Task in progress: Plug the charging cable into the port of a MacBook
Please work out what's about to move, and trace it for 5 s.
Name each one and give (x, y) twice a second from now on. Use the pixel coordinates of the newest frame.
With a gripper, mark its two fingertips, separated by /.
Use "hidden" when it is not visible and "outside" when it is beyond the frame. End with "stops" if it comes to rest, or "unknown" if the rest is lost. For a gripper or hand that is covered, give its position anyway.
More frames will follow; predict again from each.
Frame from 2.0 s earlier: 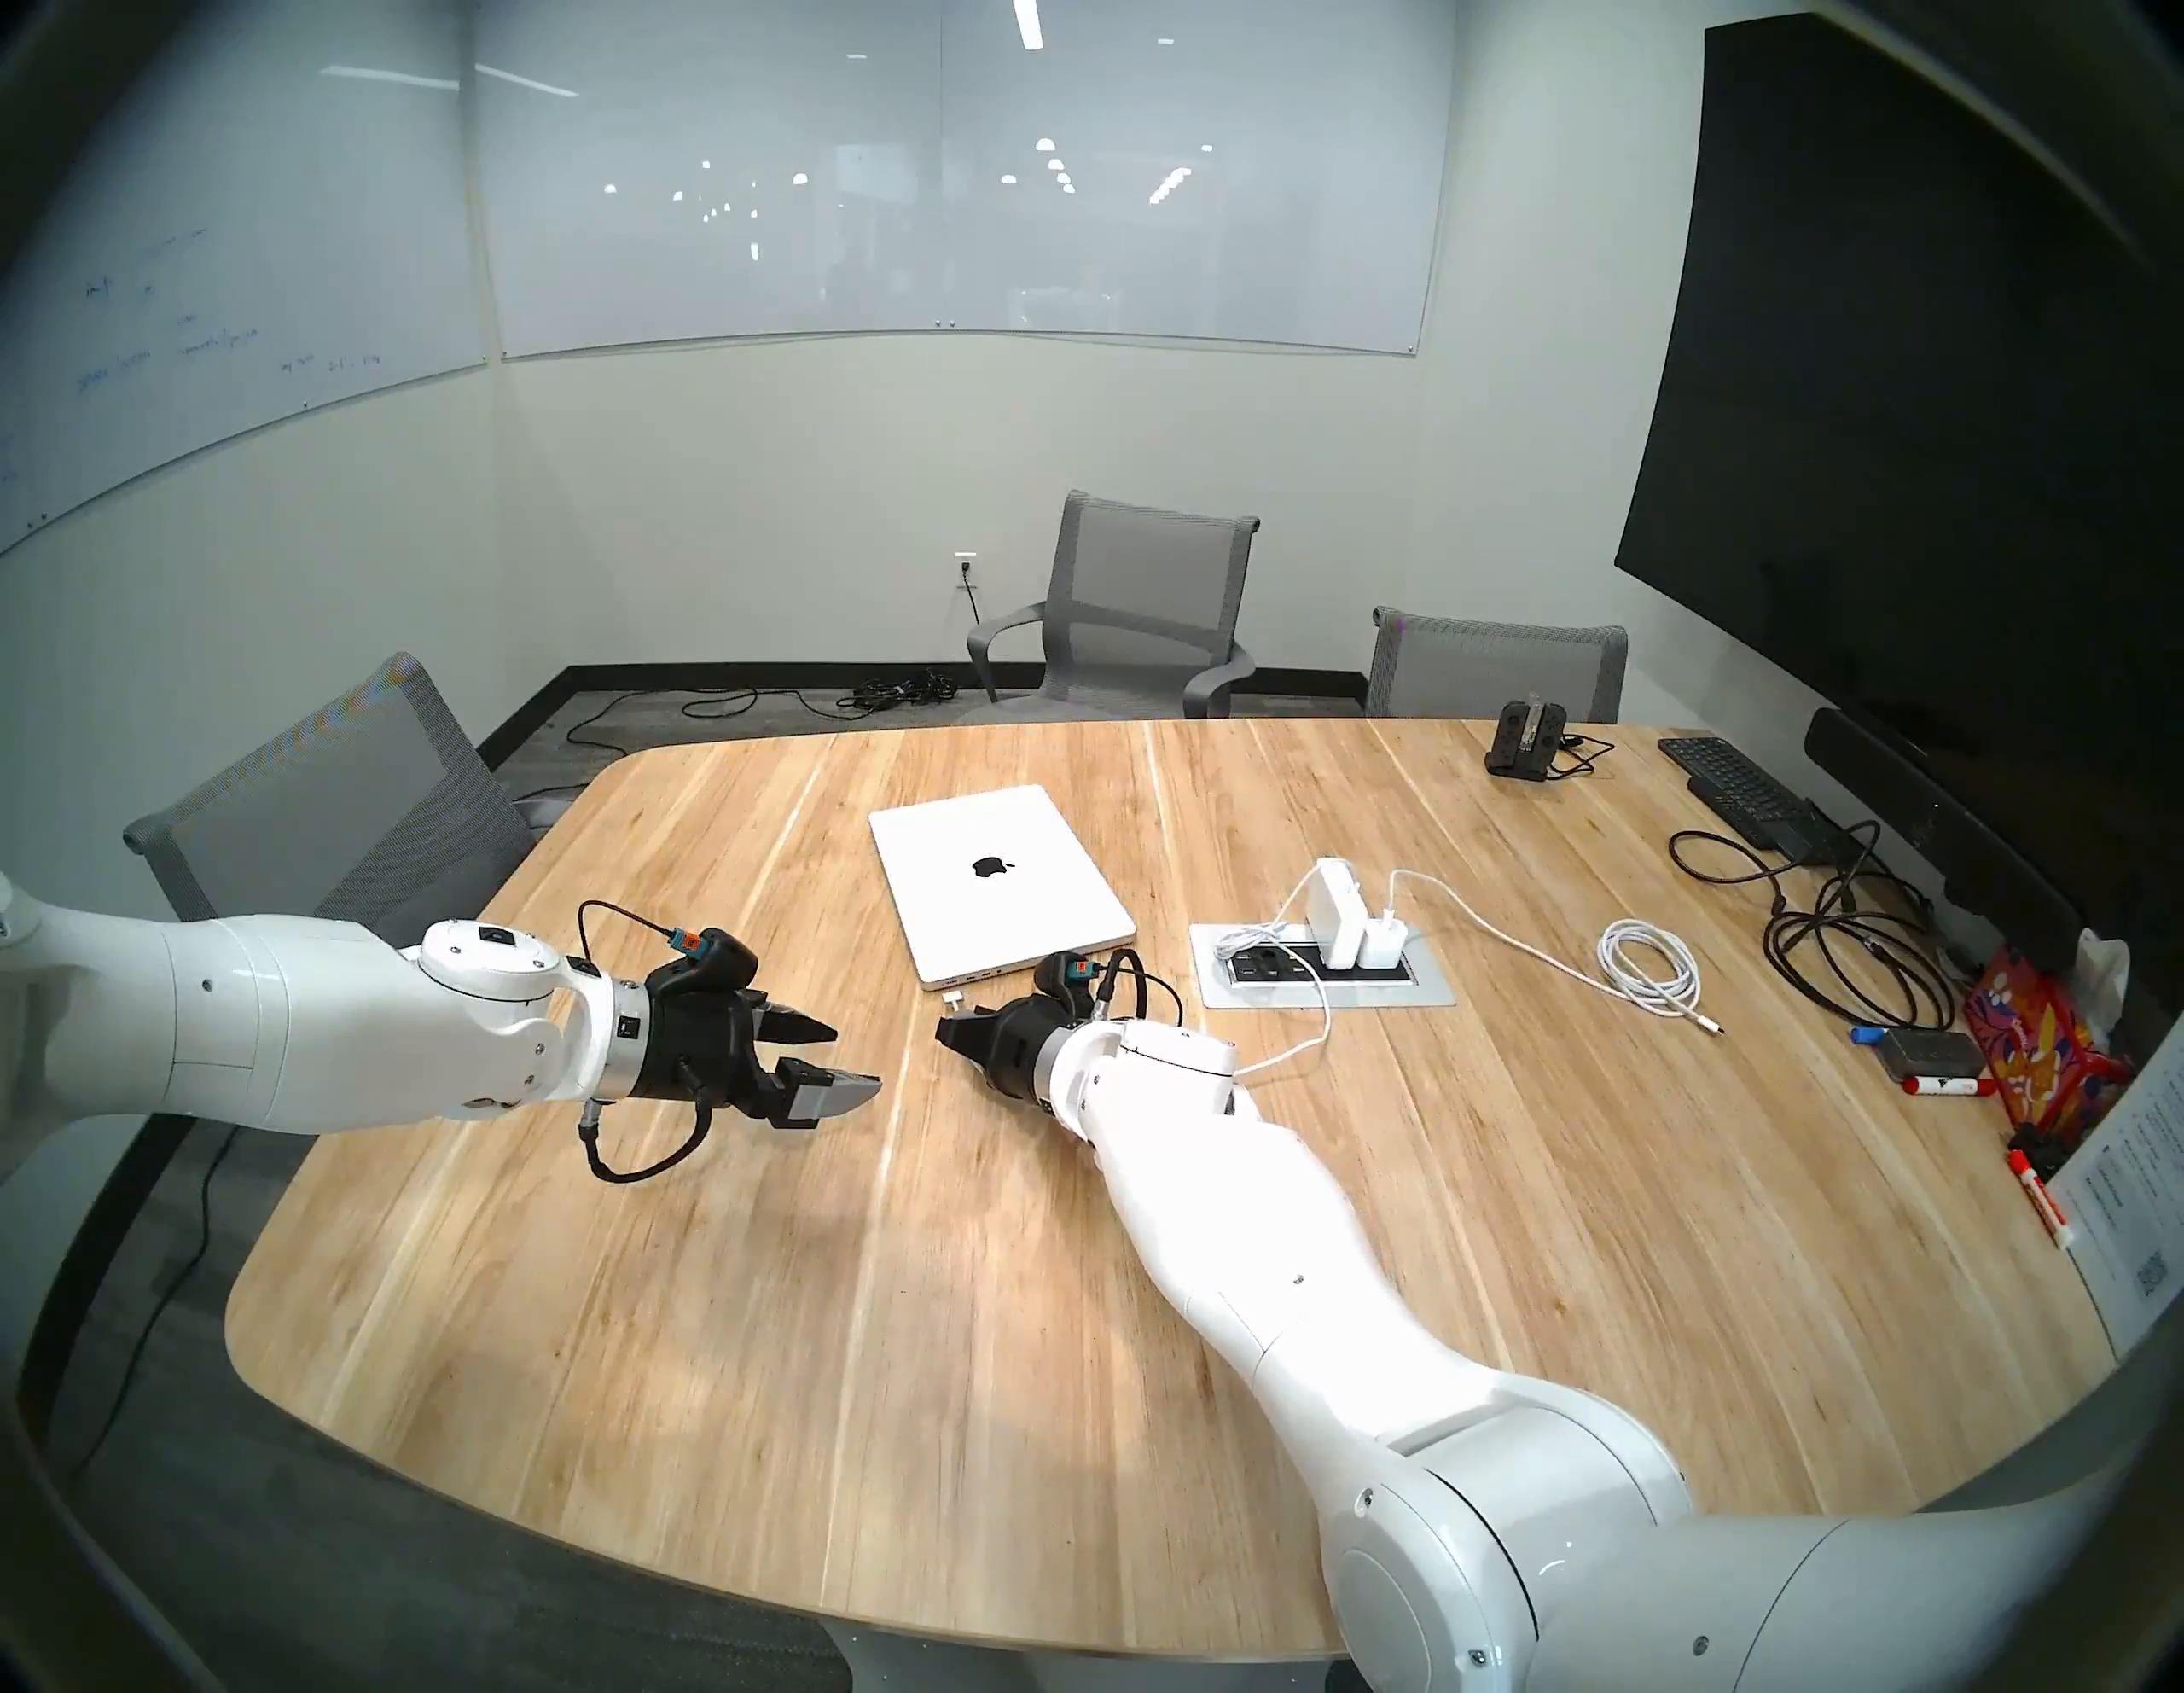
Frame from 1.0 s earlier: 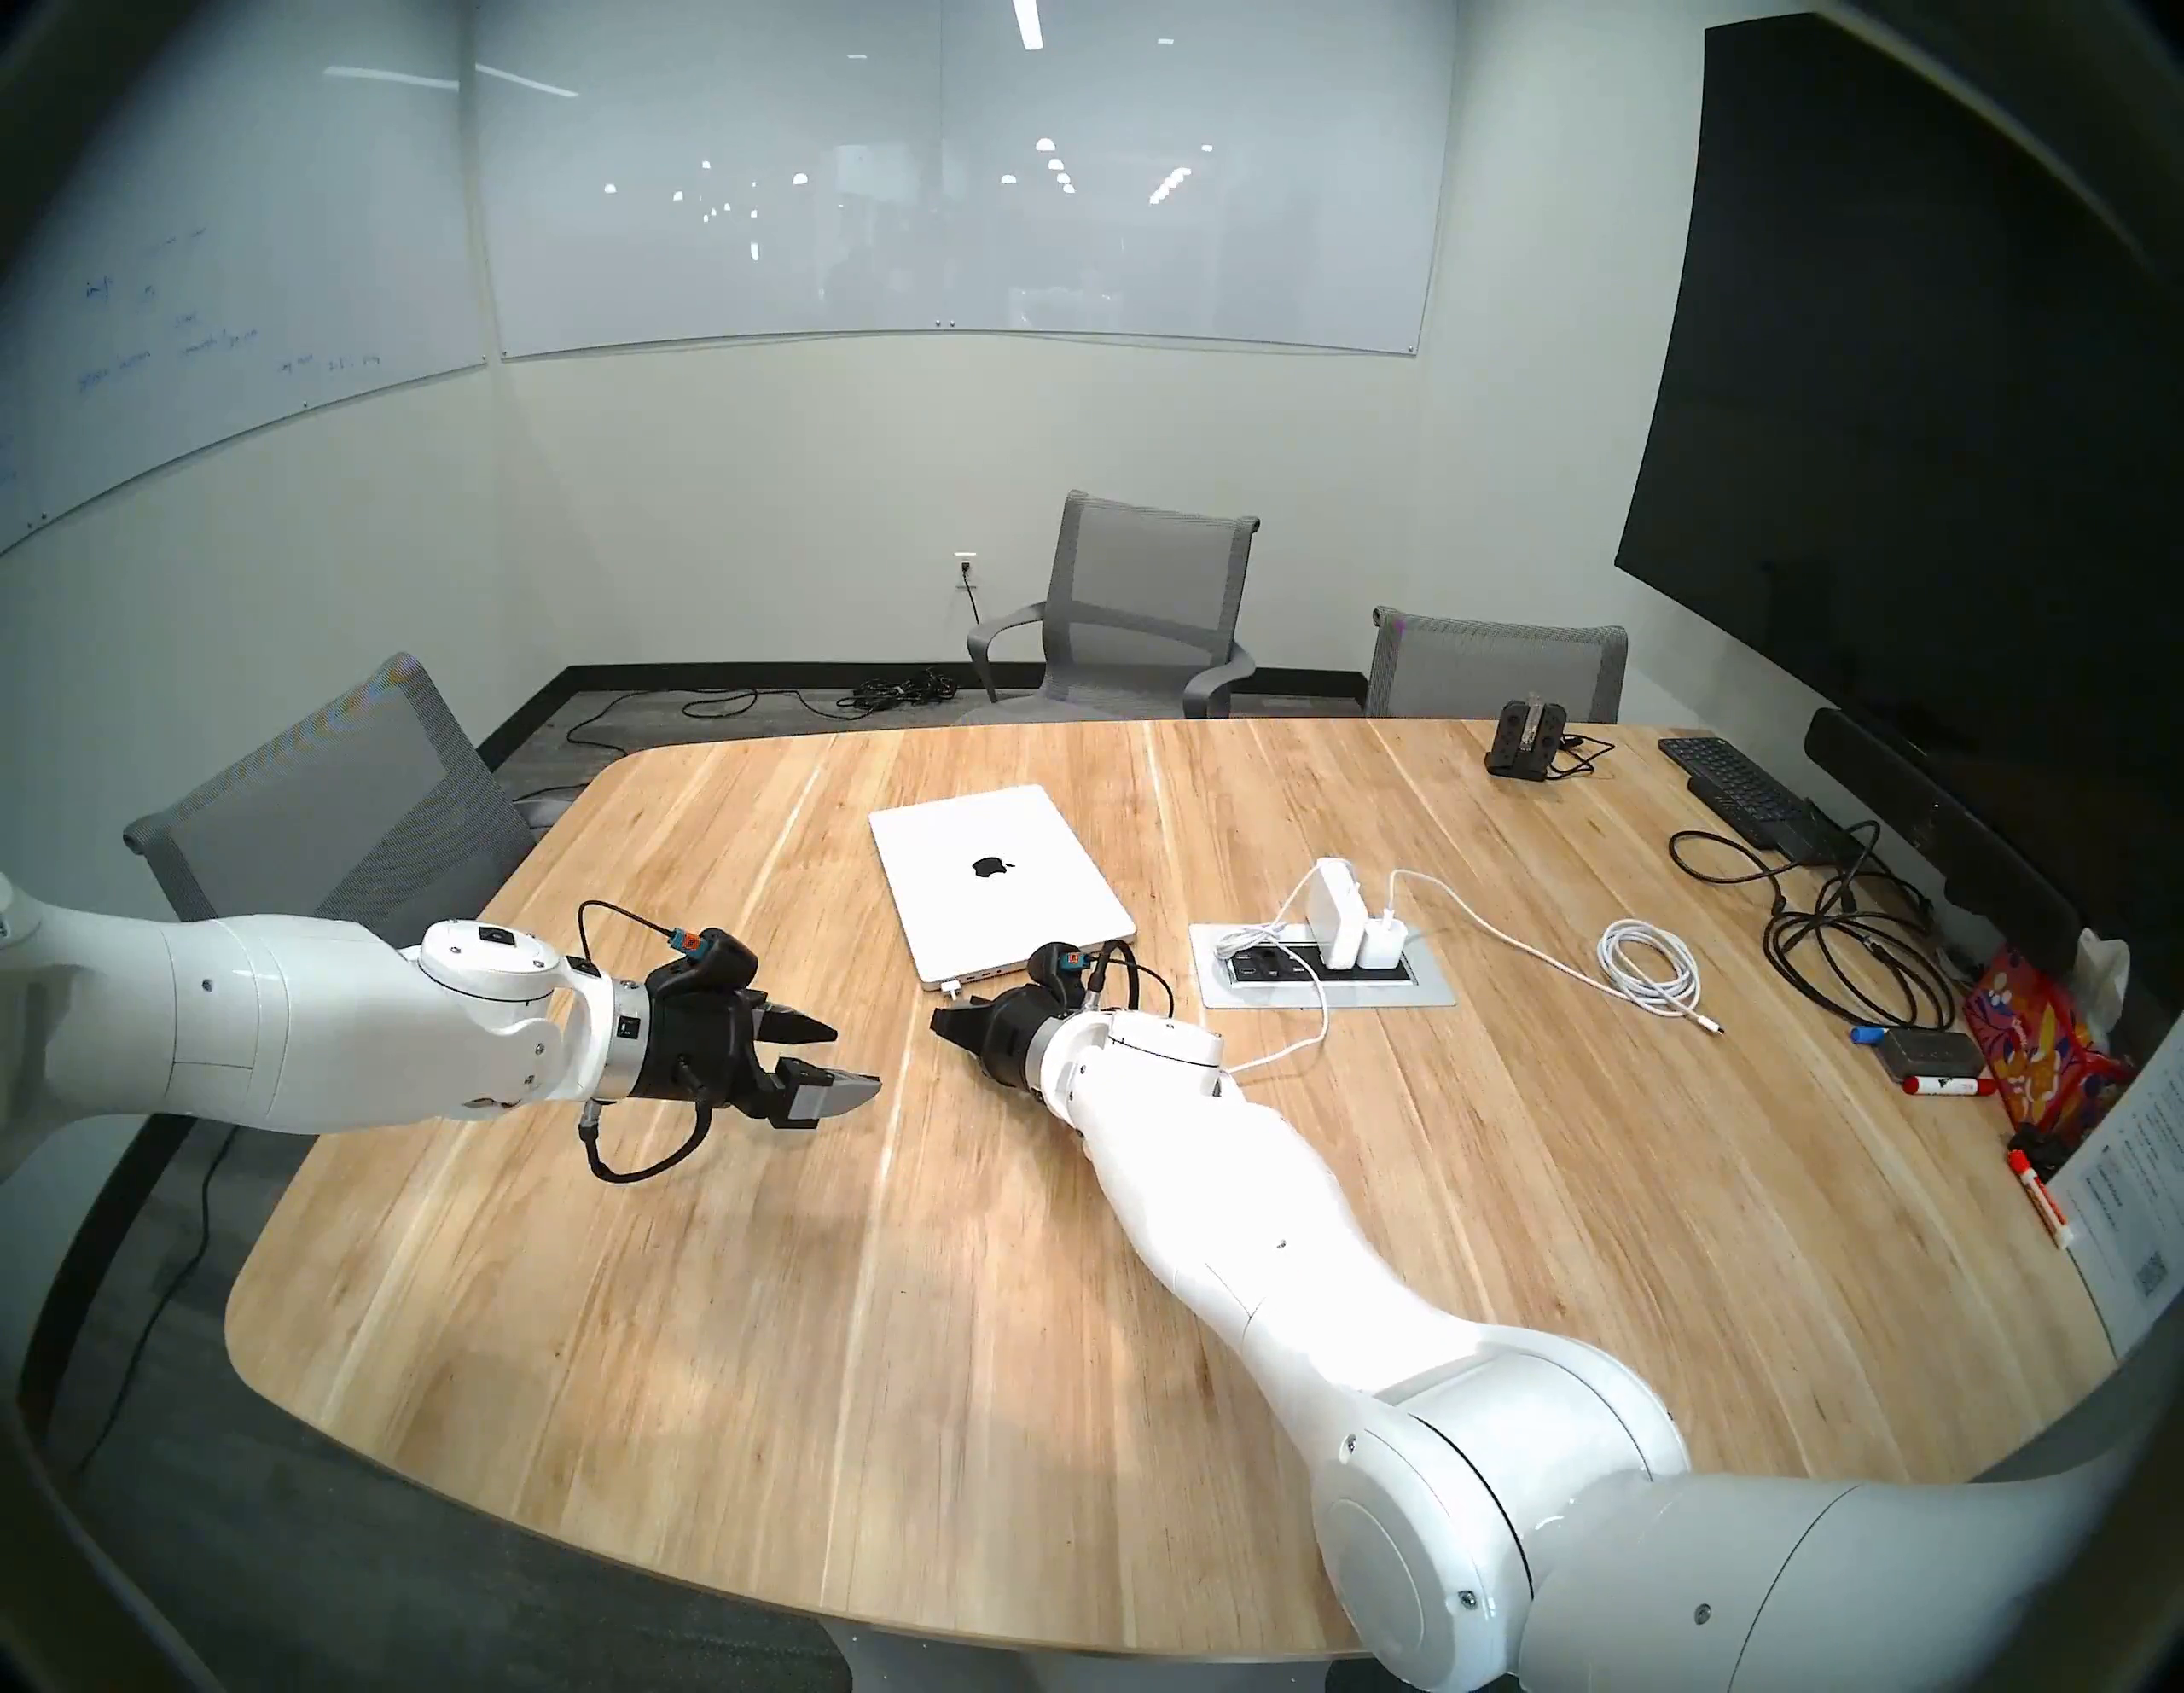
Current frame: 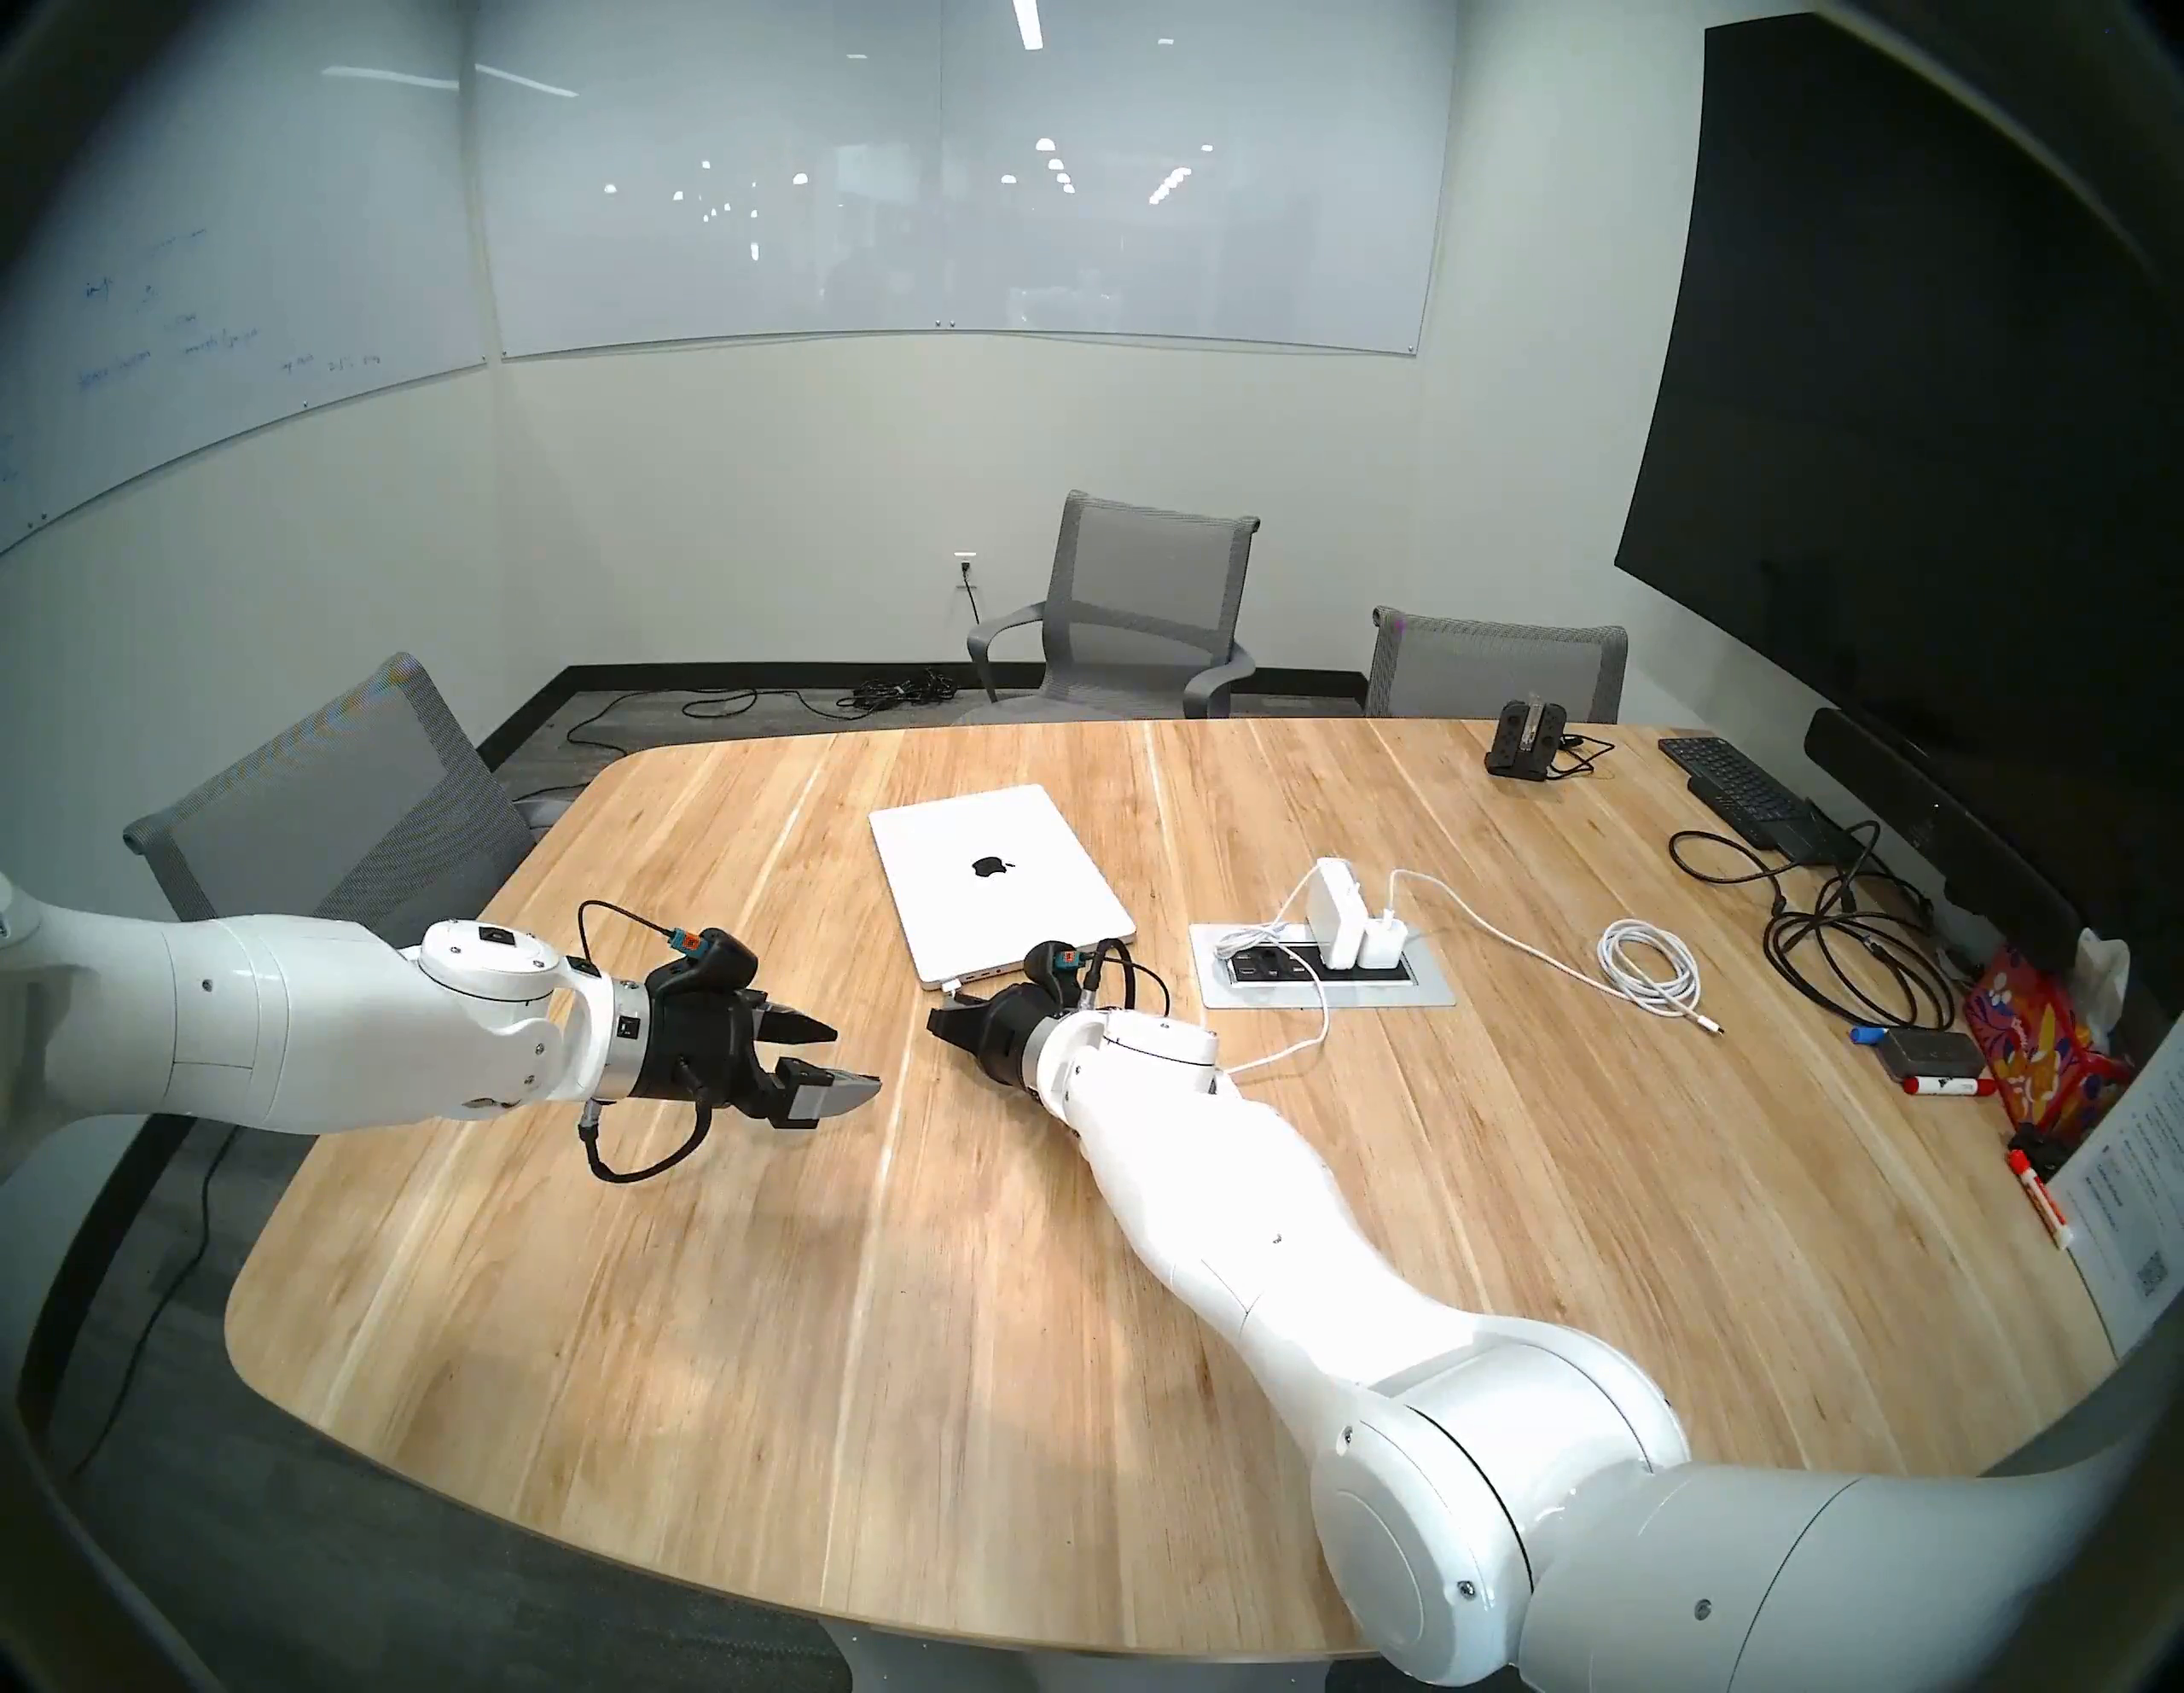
robot's right gripper: (959, 1009)/(936, 1005) (962, 1002)/(921, 997) (977, 994)/(919, 990) (988, 993)/(920, 988) (985, 992)/(914, 996) (991, 995)/(920, 1000) (972, 985)/(901, 992) (968, 997)/(899, 1005) (956, 991)/(887, 1001) stops

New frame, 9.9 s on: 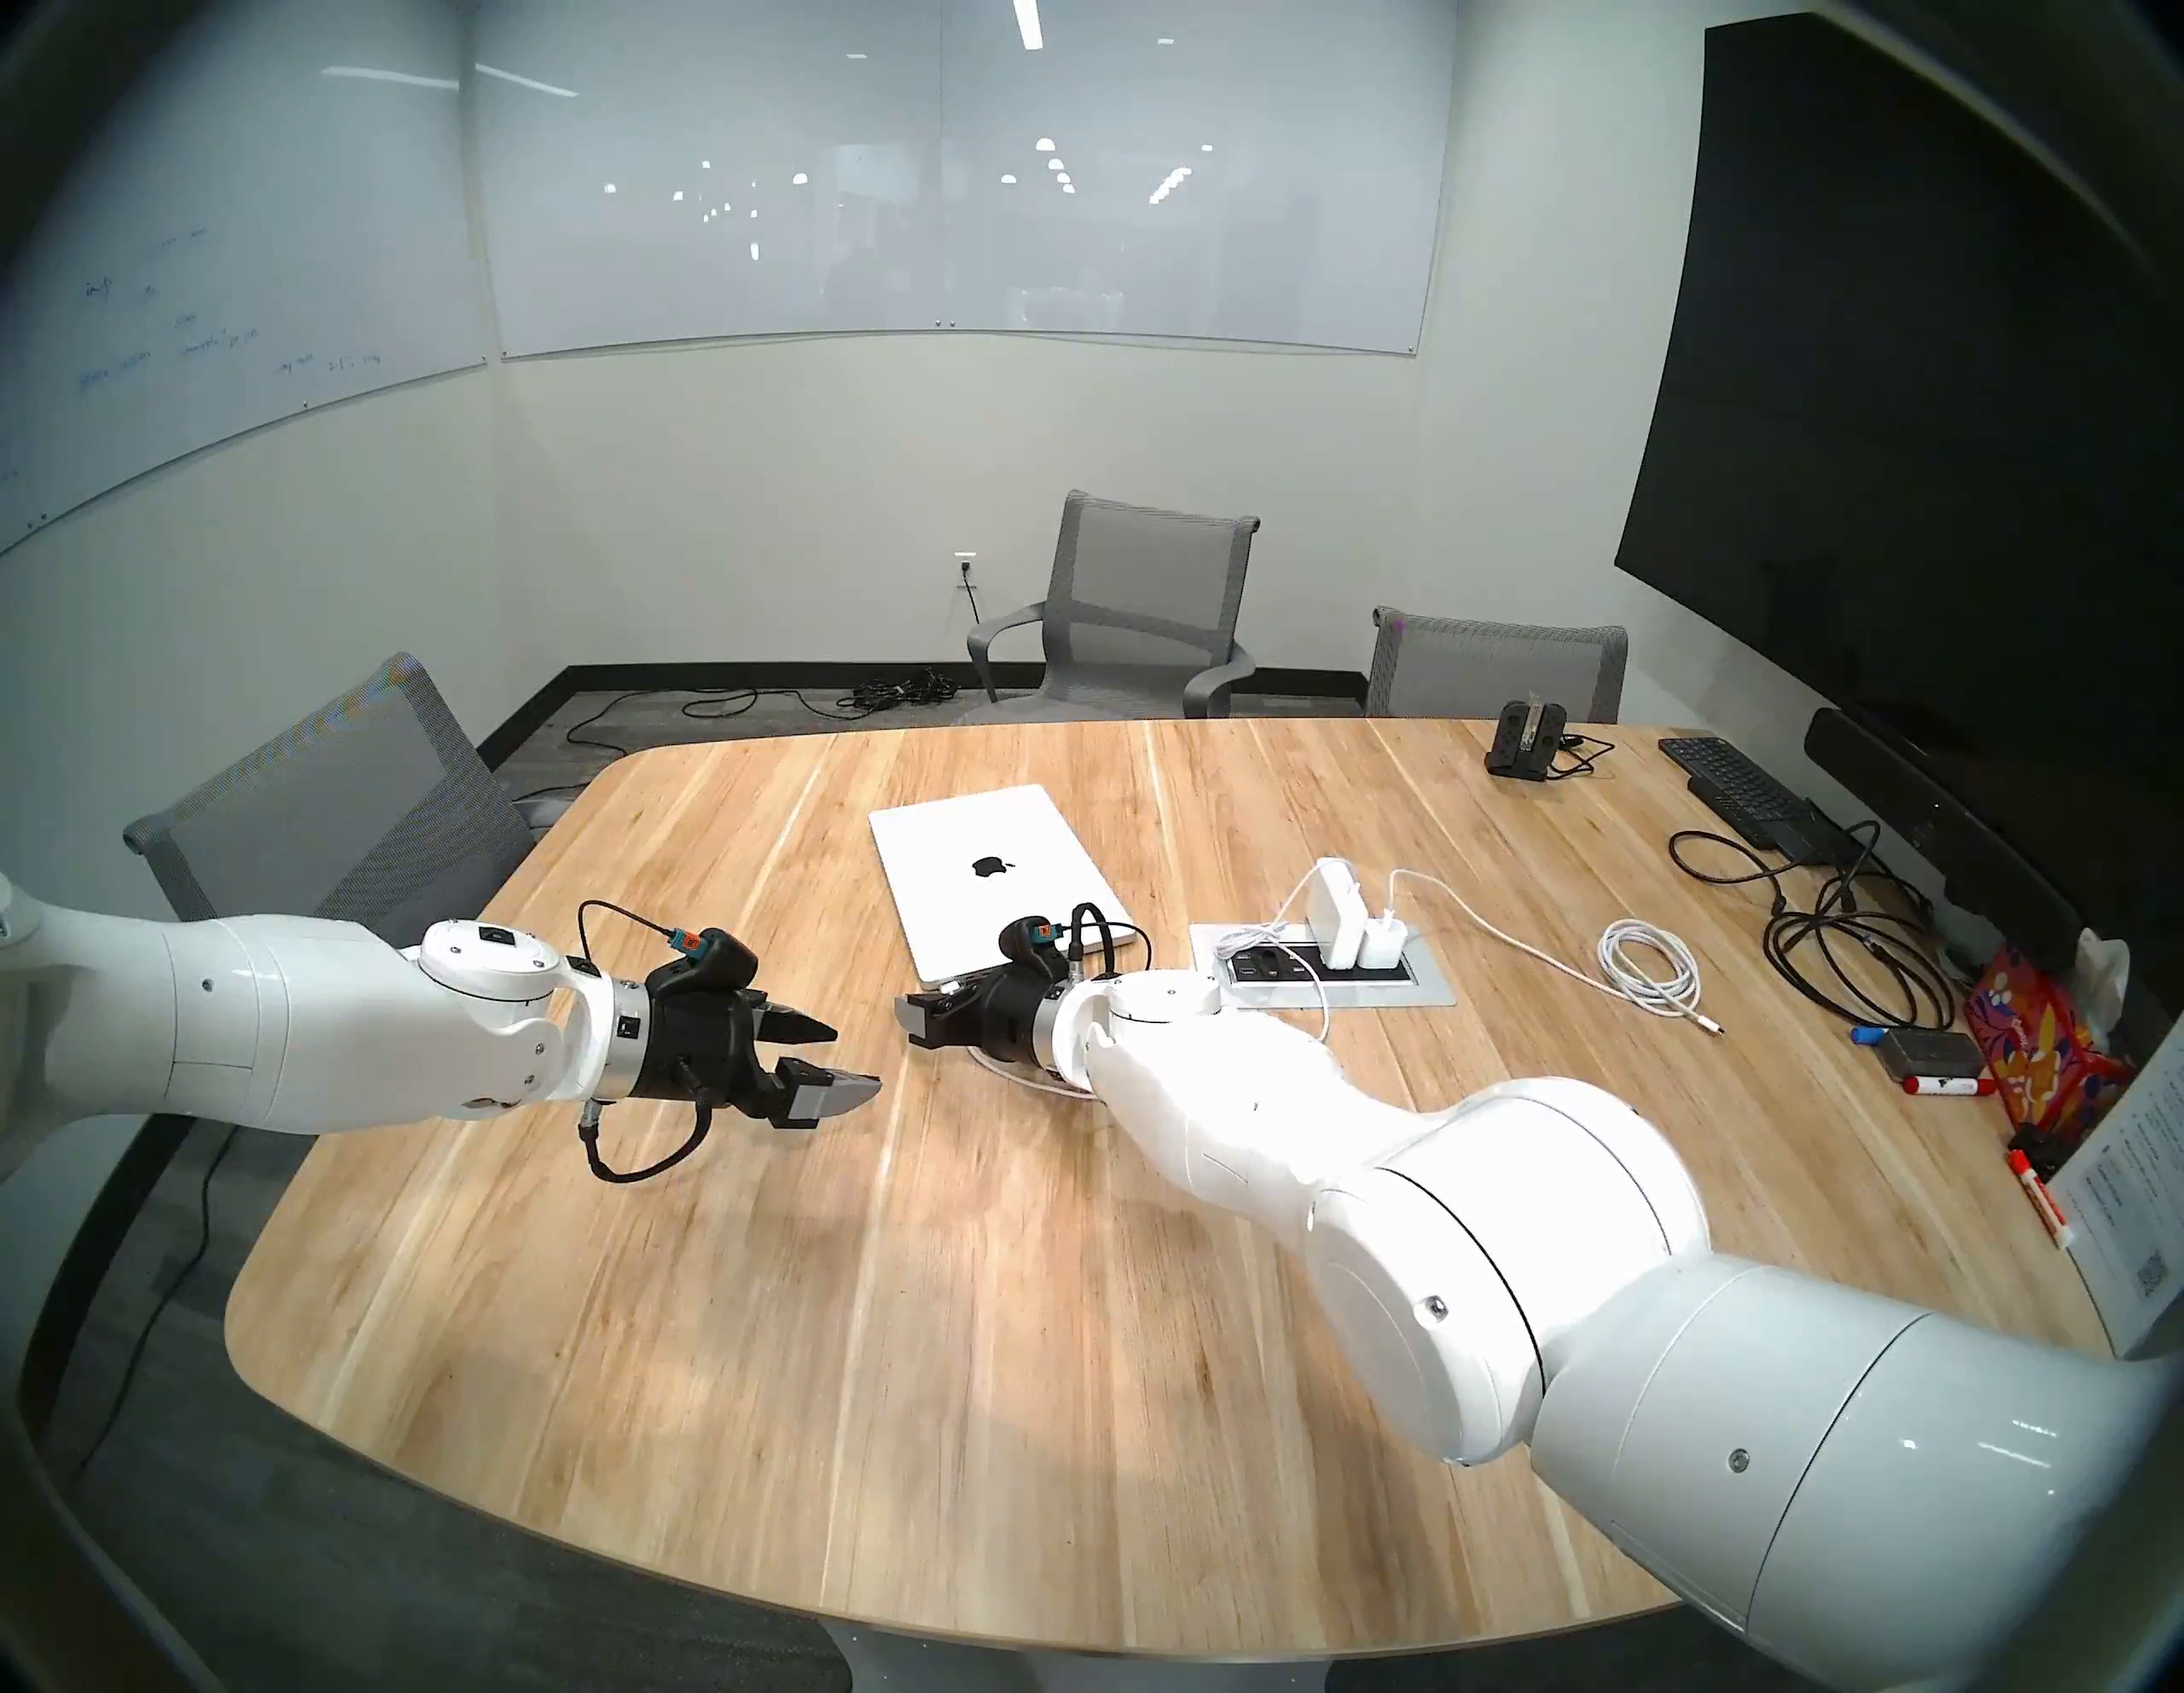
robot's right gripper: (960, 986)/(892, 1002) (979, 972)/(911, 984) (995, 968)/(929, 978) (1005, 951)/(941, 962) (1034, 977)/(976, 998) (1066, 979)/(1017, 1013) (1035, 998)/(993, 1044) (981, 990)/(932, 1026) (911, 974)/(851, 1008) (967, 962)/(898, 984) (945, 953)/(868, 978)

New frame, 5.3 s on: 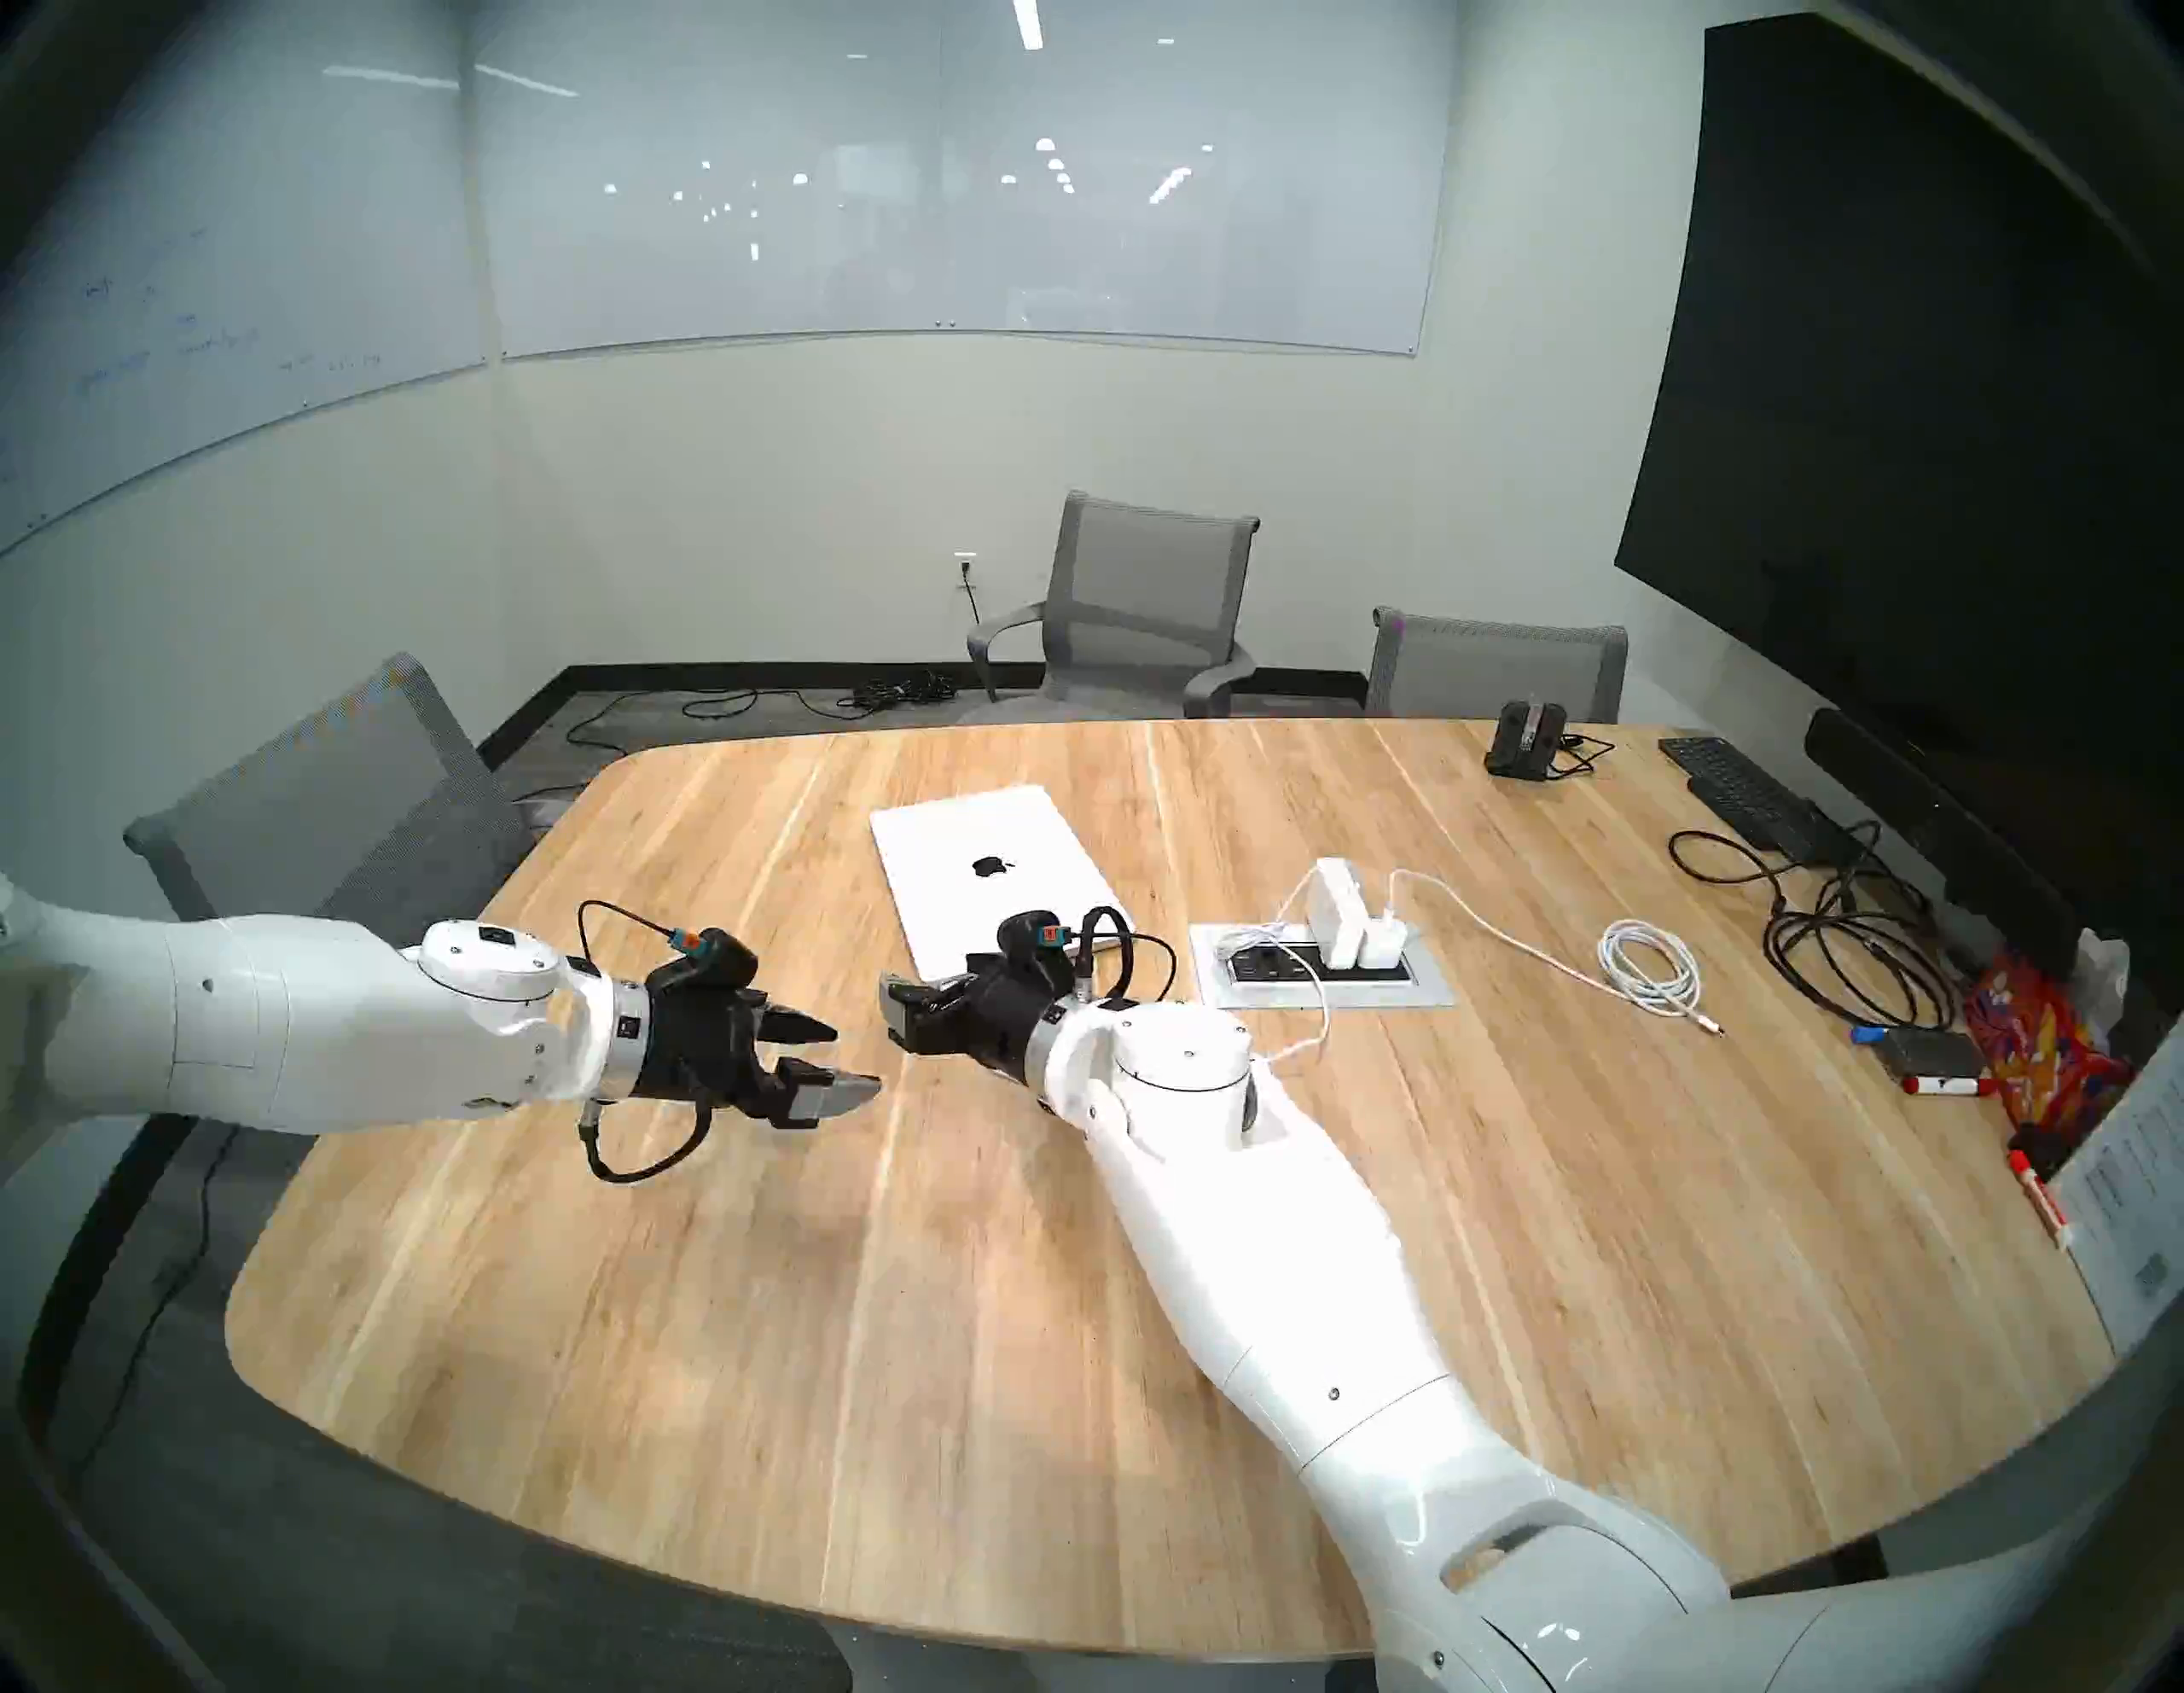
robot's right gripper: (961, 960)/(879, 980) (977, 990)/(888, 1012) (980, 1012)/(885, 1032) (984, 1032)/(888, 1045) (1001, 1039)/(908, 1056) (1010, 1048)/(921, 1070) (1004, 1075)/(918, 1103) (1004, 1073)/(920, 1102) (999, 1061)/(915, 1089) stops

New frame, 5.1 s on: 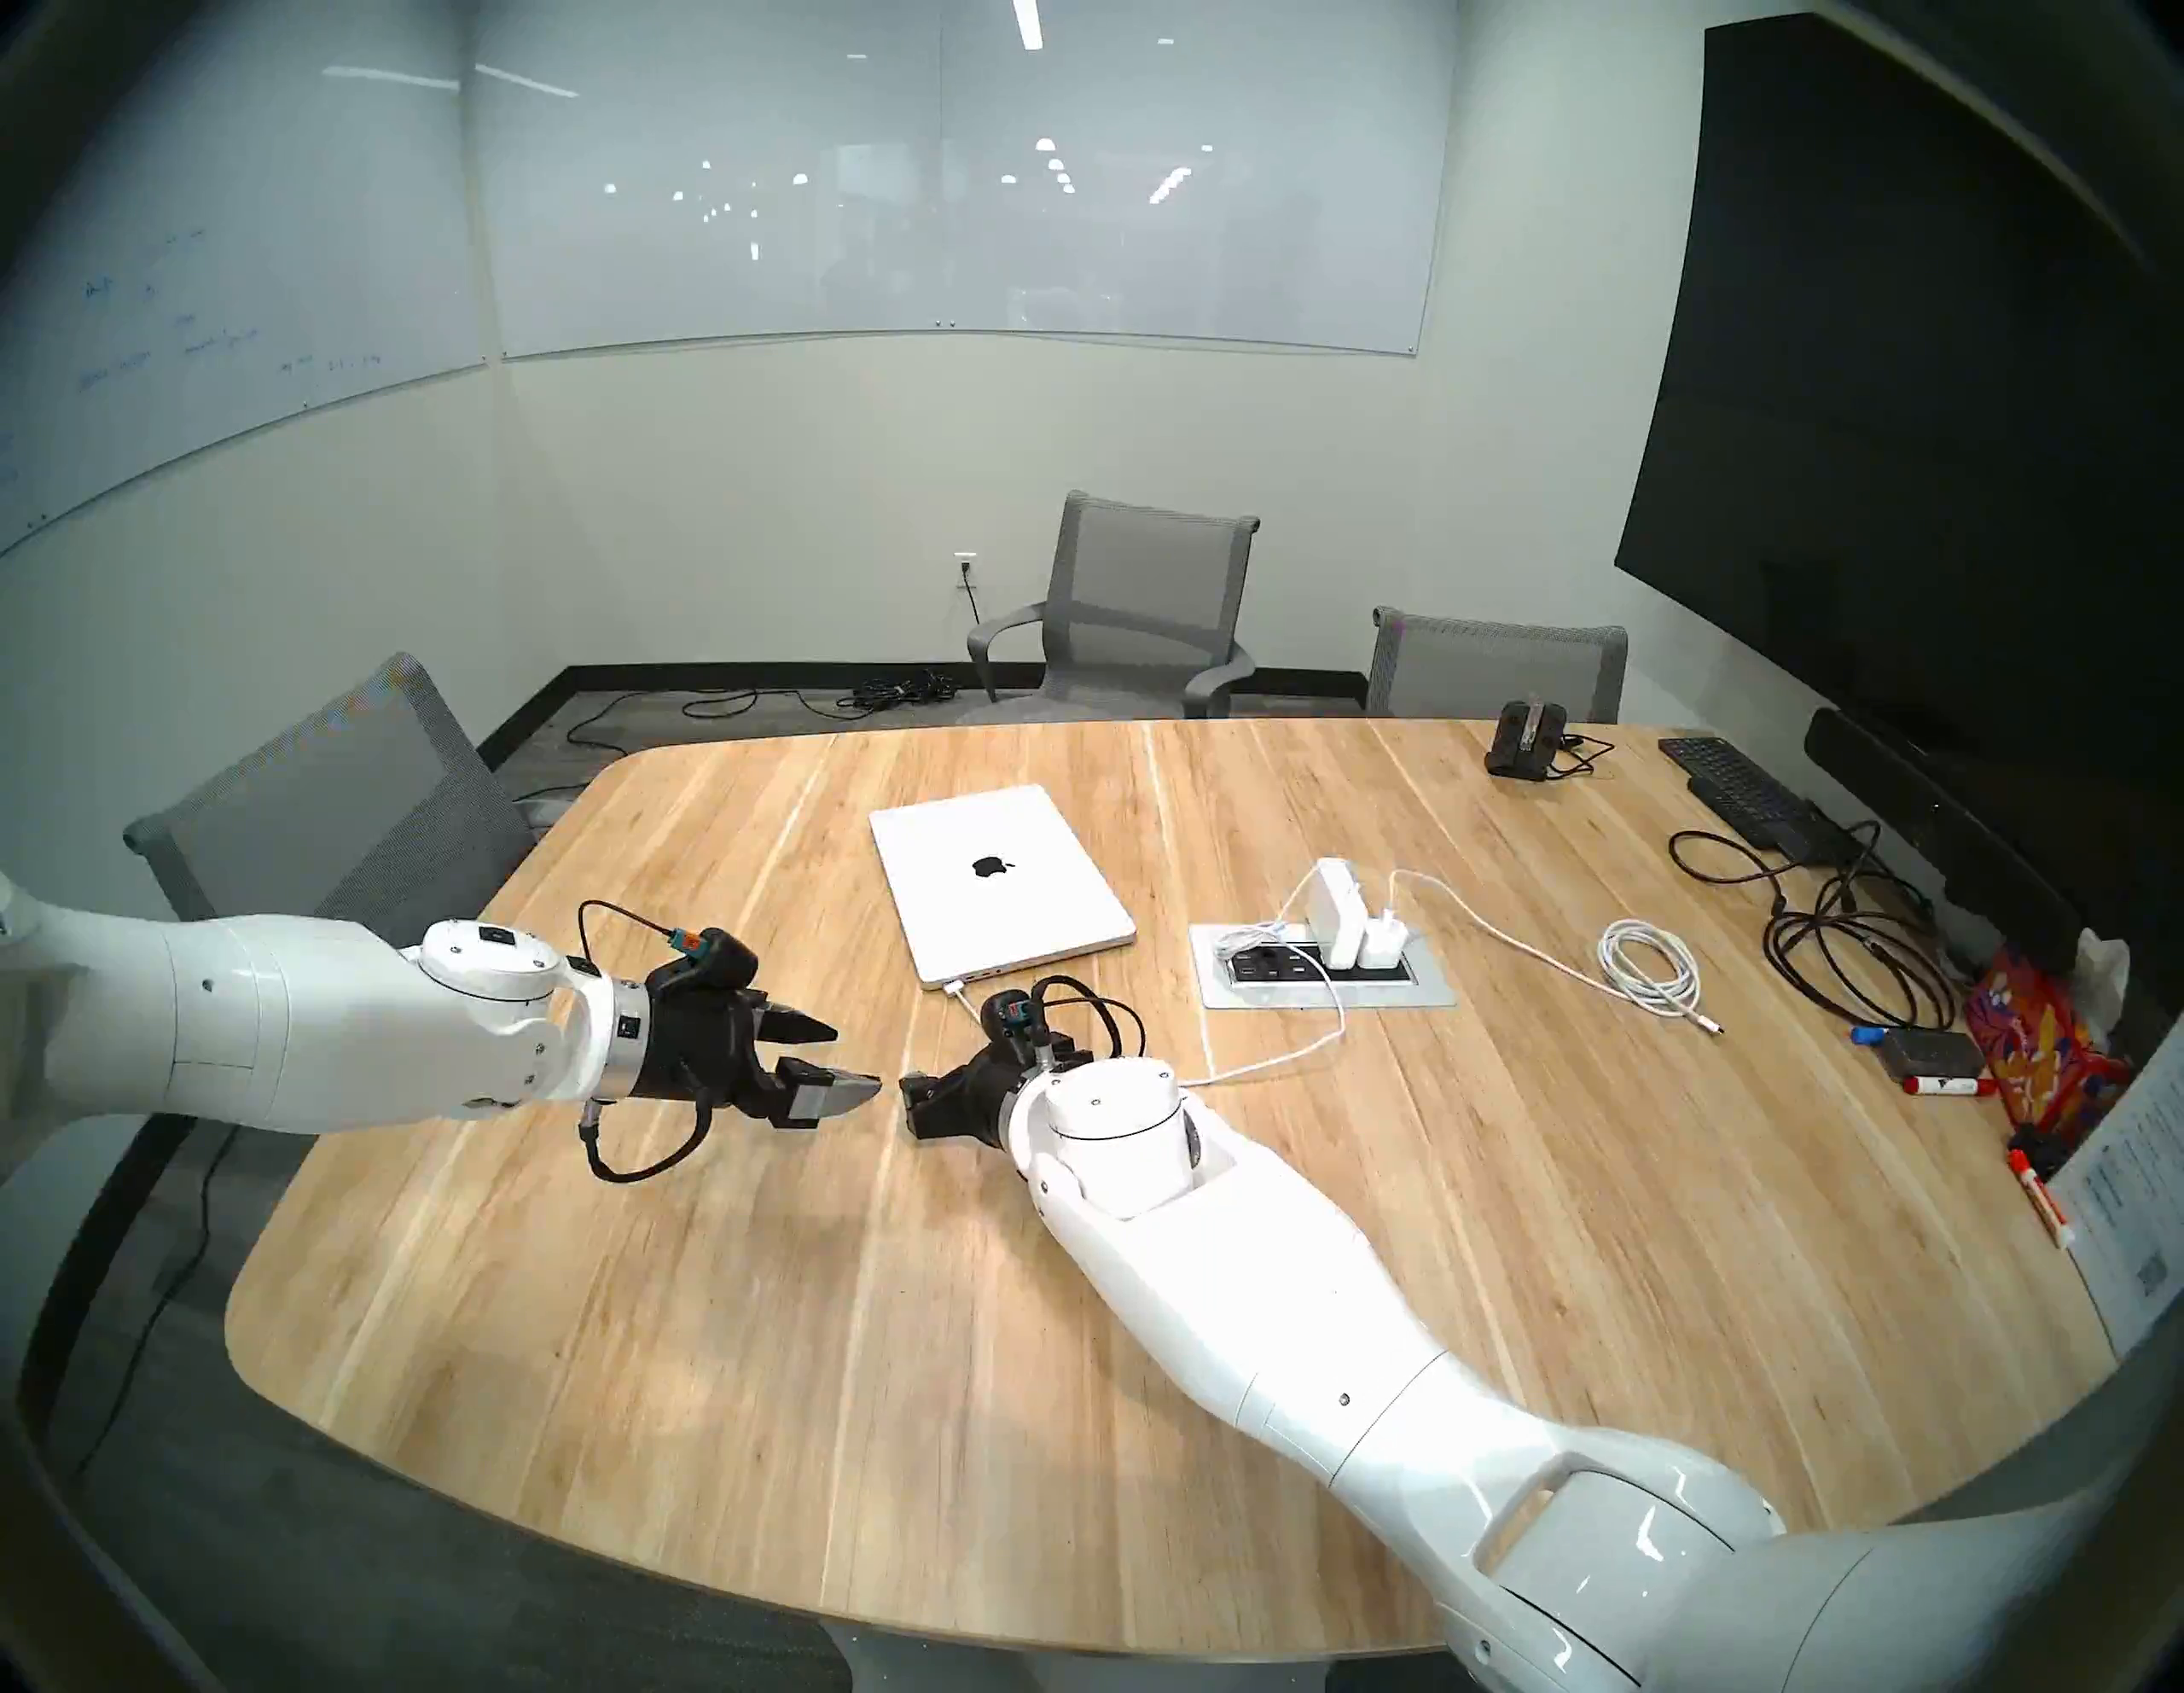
robot's right gripper: (996, 1051)/(913, 1078) (1003, 1042)/(920, 1074) (1010, 1029)/(928, 1070) (1096, 1038)/(1021, 1085) (1119, 1095)/(1056, 1158) (1070, 1114)/(1006, 1174) (1042, 1066)/(975, 1119) (1030, 1039)/(963, 1086) (1006, 1035)/(942, 1084) (992, 1024)/(936, 1066) (973, 1033)/(949, 1051)

